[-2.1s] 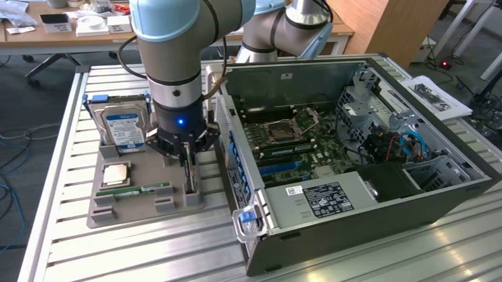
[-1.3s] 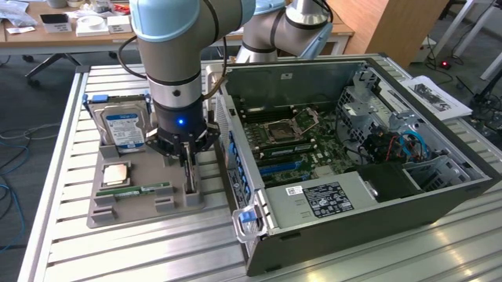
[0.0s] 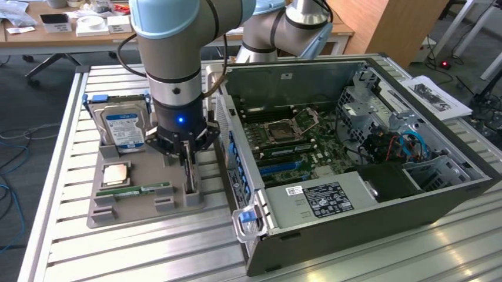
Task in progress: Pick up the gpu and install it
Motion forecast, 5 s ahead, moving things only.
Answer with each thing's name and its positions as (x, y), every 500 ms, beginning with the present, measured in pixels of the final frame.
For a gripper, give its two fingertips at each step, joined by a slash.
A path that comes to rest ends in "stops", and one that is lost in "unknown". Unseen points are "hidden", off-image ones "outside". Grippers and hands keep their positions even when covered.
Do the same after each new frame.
black graphics card: (189, 165) (189, 163) (189, 162) (188, 160) (187, 155) (186, 148) (185, 139) (184, 130) (183, 120) (182, 110) (182, 101)
gripper: (193, 161)/(184, 162) (193, 161)/(184, 162) (192, 159)/(184, 161) (192, 156)/(183, 157) (192, 151)/(183, 152) (191, 144)/(182, 145) (190, 136)/(181, 137) (190, 127)/(180, 129) (189, 119)/(179, 120) (189, 109)/(178, 111) (188, 101)/(178, 102)

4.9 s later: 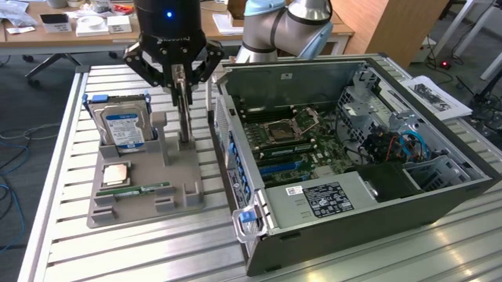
black graphics card: (182, 102) (182, 98) (182, 94) (182, 90) (182, 85) (186, 84) (192, 83) (198, 83) (205, 82) (213, 82) (223, 81)
gripper: (188, 103)/(178, 104) (188, 95)/(177, 96) (188, 88)/(177, 89) (189, 85)/(177, 86) (189, 85)/(177, 86) (189, 85)/(178, 86) (193, 85)/(182, 86) (199, 84)/(188, 85) (206, 84)/(196, 85) (216, 83)/(206, 84) (226, 82)/(215, 83)

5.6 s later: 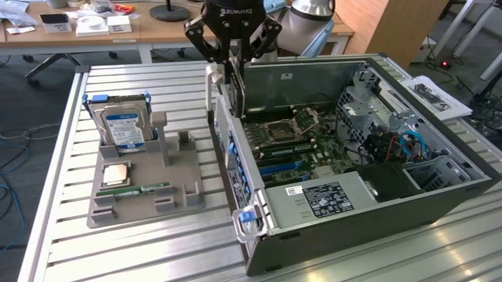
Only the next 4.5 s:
black graphics card: (236, 80) (247, 79) (258, 79) (270, 78) (281, 77) (291, 76) (302, 75) (311, 75) (319, 74) (327, 74)
gripper: (237, 81)/(227, 82) (248, 80)/(238, 81) (259, 79)/(249, 80) (269, 78)/(259, 79) (279, 77)/(270, 78) (289, 76)/(280, 77) (299, 75)/(290, 76) (310, 74)/(301, 75) (320, 73)/(311, 74) (329, 72)/(320, 73)

